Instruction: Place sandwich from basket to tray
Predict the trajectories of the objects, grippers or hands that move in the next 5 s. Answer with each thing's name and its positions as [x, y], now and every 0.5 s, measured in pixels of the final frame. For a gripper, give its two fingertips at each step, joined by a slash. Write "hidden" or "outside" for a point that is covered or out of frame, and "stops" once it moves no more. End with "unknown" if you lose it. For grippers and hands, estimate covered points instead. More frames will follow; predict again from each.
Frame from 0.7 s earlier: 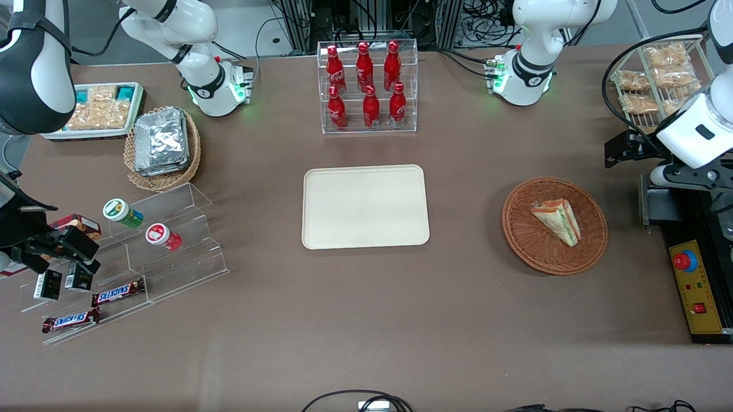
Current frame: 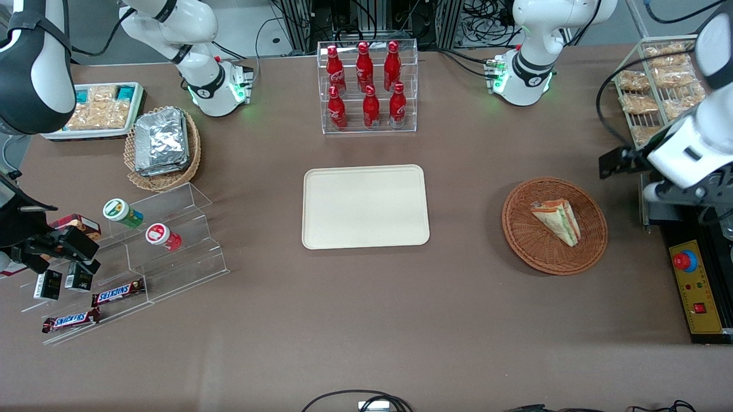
wrapped triangular sandwich: [558, 220] [558, 220] [558, 220] [558, 220] [558, 220] [558, 220] [560, 221] [560, 217] [534, 208] [484, 201] [444, 198]
gripper: [603, 175]/[650, 178] [571, 208]/[609, 205] [566, 214]/[597, 202] [560, 220]/[584, 203] [550, 221]/[572, 203] [547, 223]/[566, 206] [551, 220]/[559, 213] [565, 213]/[570, 209] [529, 197]/[536, 194] [475, 183]/[483, 181] [425, 176]/[433, 176]

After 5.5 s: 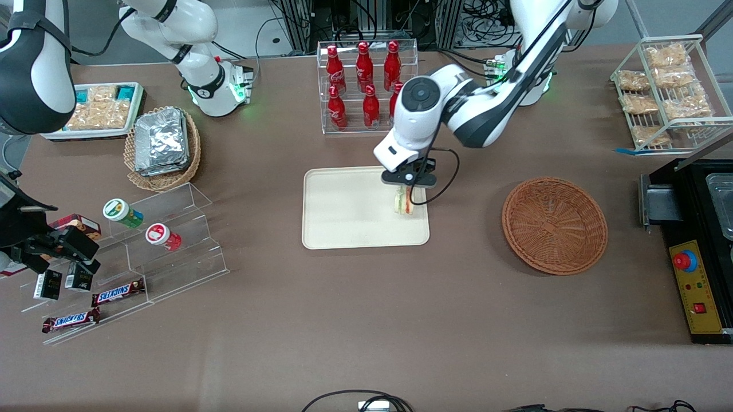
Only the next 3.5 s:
gripper: [402, 177]/[409, 178] [401, 183]/[407, 184] [399, 185]/[405, 185] [390, 187]/[413, 187] [390, 202]/[422, 196] [435, 229]/[467, 214] [477, 244]/[509, 226] [514, 237]/[549, 221]

